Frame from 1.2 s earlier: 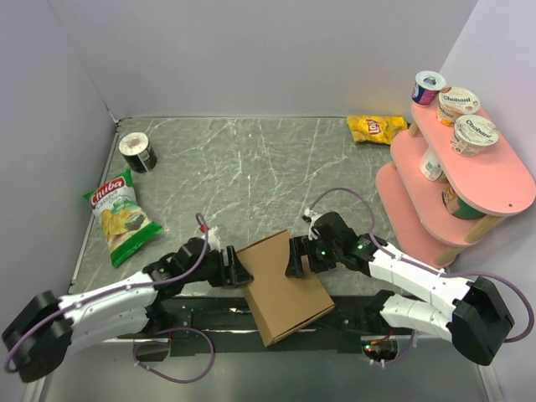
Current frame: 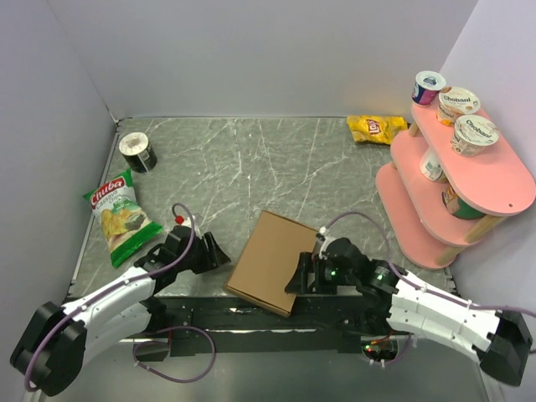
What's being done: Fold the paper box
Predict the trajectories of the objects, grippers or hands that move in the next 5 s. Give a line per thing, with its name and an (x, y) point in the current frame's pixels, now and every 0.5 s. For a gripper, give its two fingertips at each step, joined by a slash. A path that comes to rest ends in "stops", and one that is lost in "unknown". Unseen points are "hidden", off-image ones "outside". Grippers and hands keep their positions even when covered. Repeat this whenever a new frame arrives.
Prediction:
brown cardboard box: (272, 263) (272, 264) (280, 264) (287, 261) (288, 261) (284, 249) (279, 236) (276, 231) (276, 231) (264, 218) (256, 206)
robot's left gripper: (216, 263)/(229, 259) (227, 276)/(232, 274) (235, 274)/(239, 272) (244, 260)/(246, 258) (247, 257)/(250, 255) (249, 255)/(252, 251) (228, 215)/(241, 203) (202, 178)/(222, 170) (179, 159)/(203, 156) (174, 164)/(198, 159) (165, 164)/(188, 158)
robot's right gripper: (286, 288)/(306, 290) (279, 293)/(298, 297) (275, 296)/(295, 301) (274, 297)/(295, 302) (273, 297)/(294, 302) (274, 296)/(294, 302) (268, 265)/(286, 271) (258, 243)/(277, 251) (279, 252)/(298, 259) (253, 240)/(272, 246) (237, 214)/(260, 214)

